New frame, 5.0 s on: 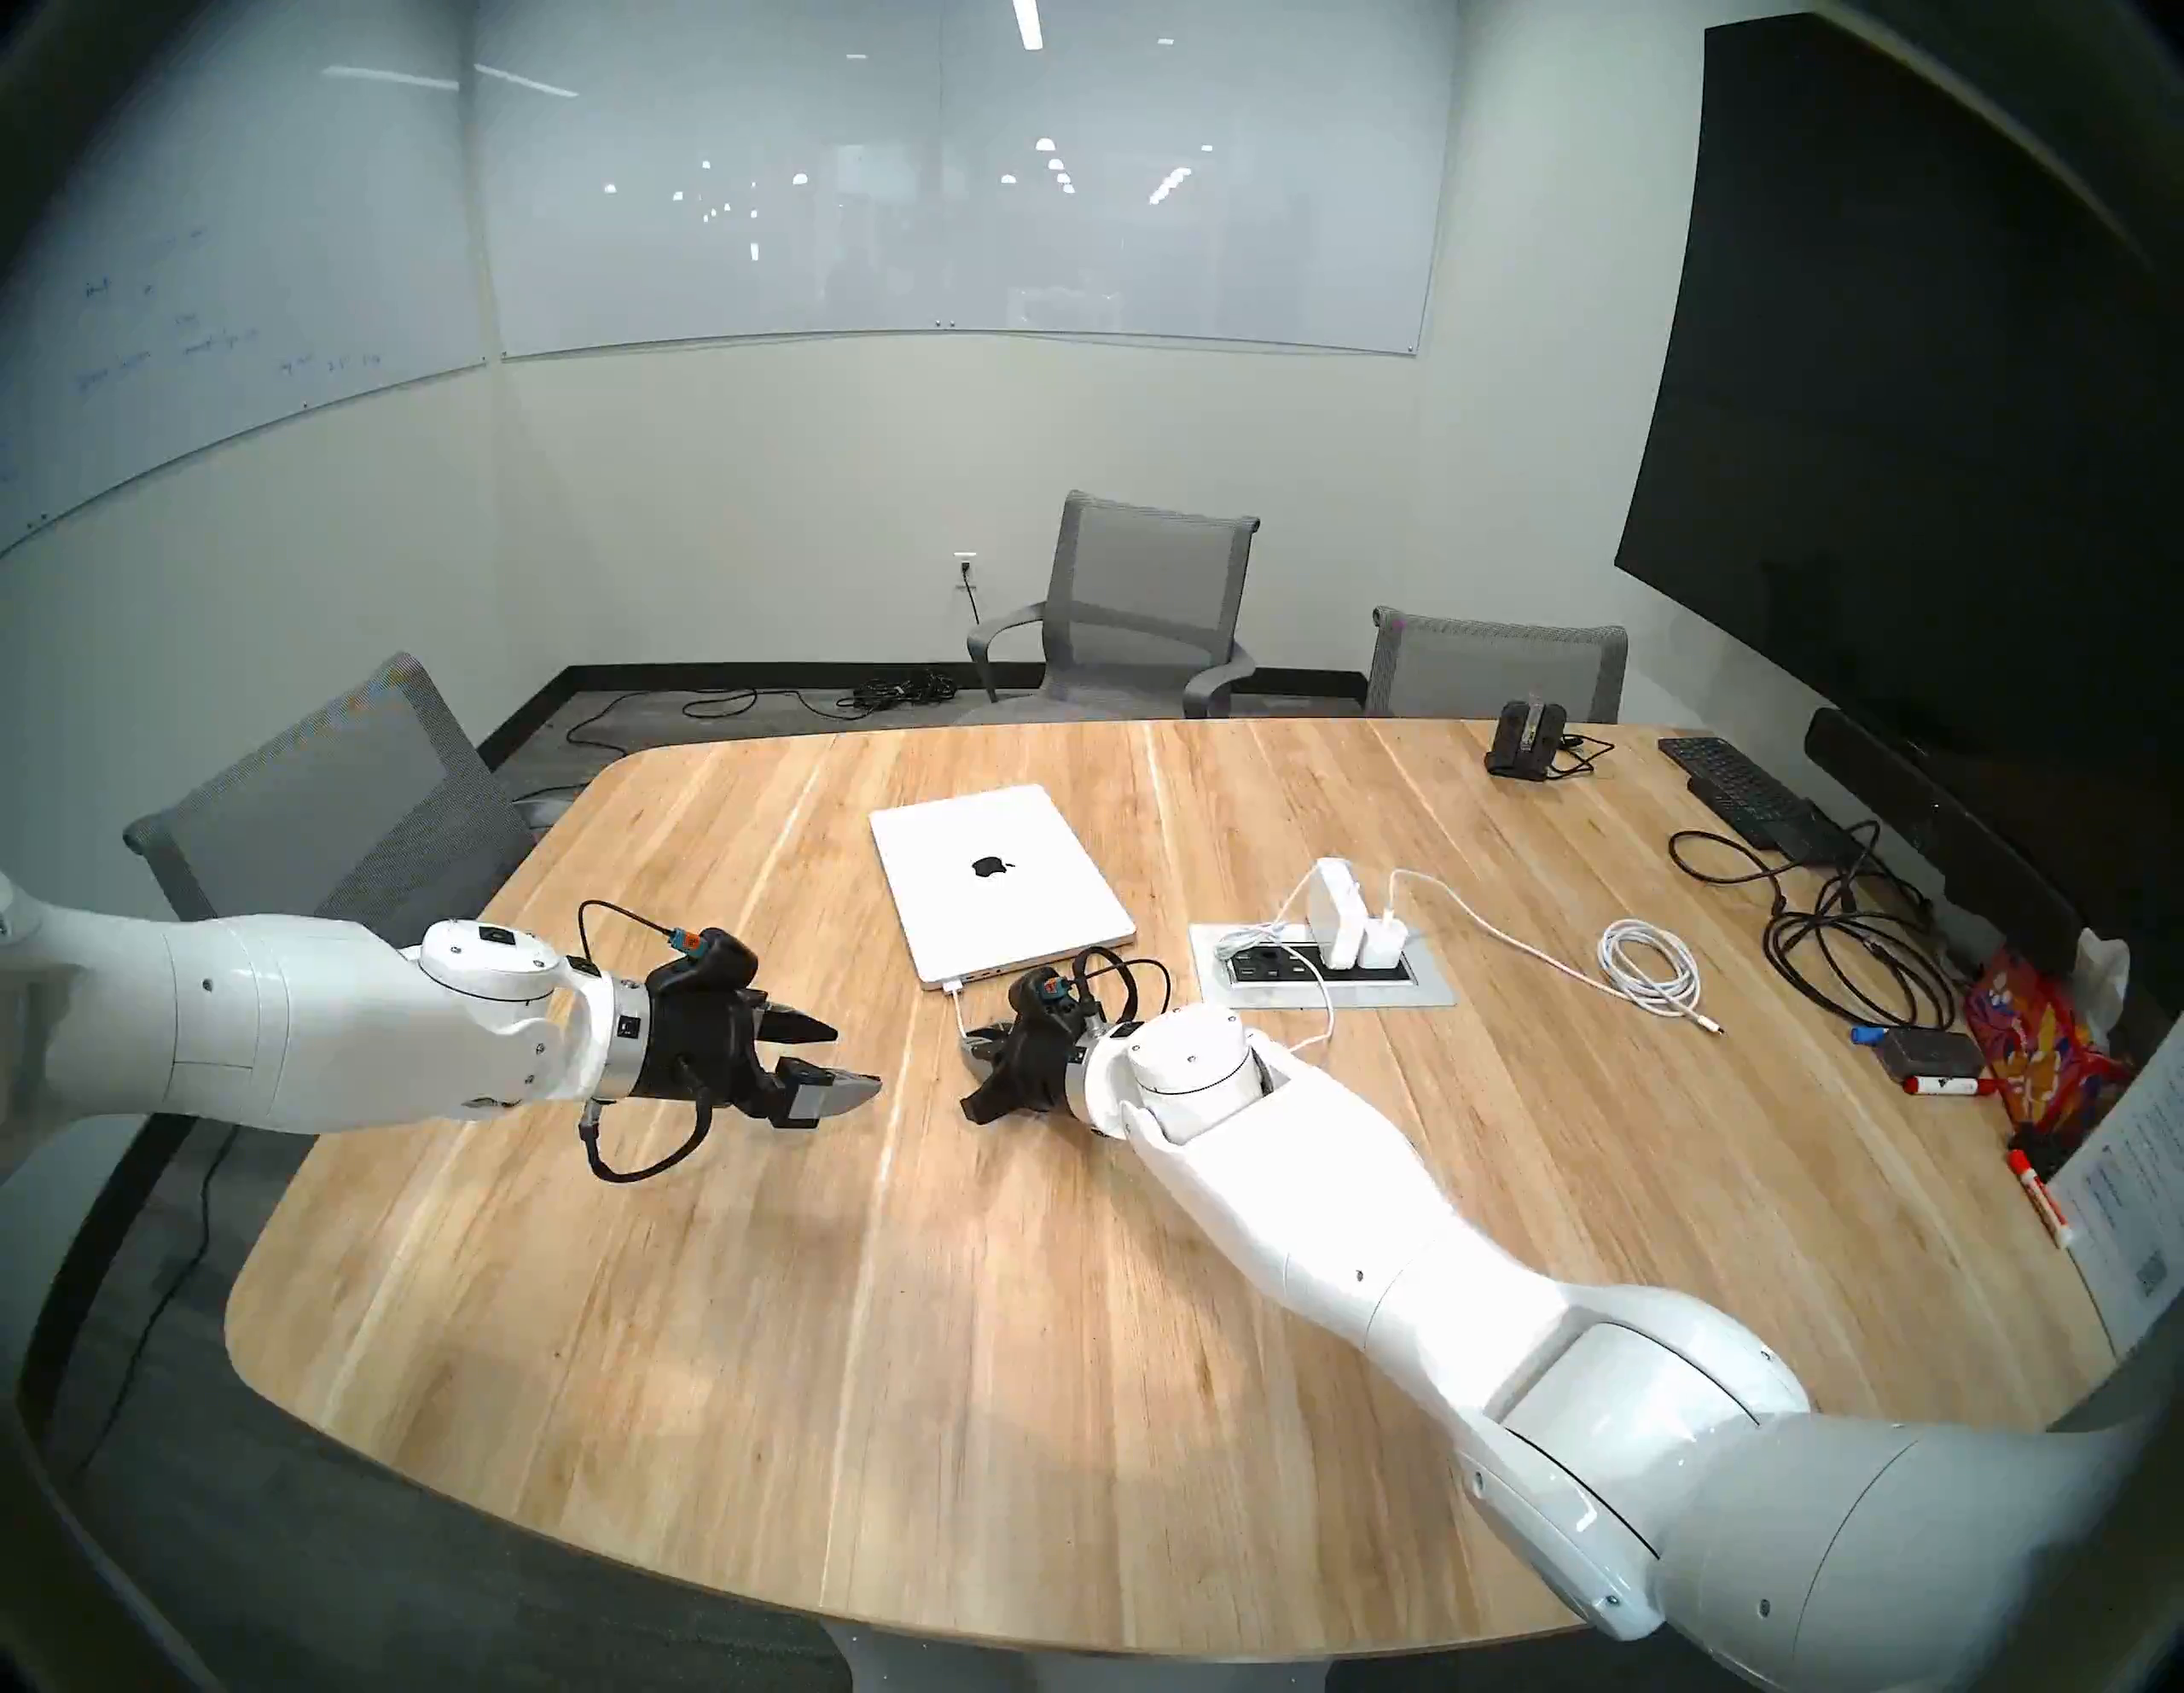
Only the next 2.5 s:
robot's right gripper: (973, 1033)/(949, 1051) (977, 1064)/(964, 1074) (1002, 1073)/(987, 1085) (1054, 1037)/(989, 1085) (1054, 1014)/(989, 1066) (1058, 1007)/(995, 1061)

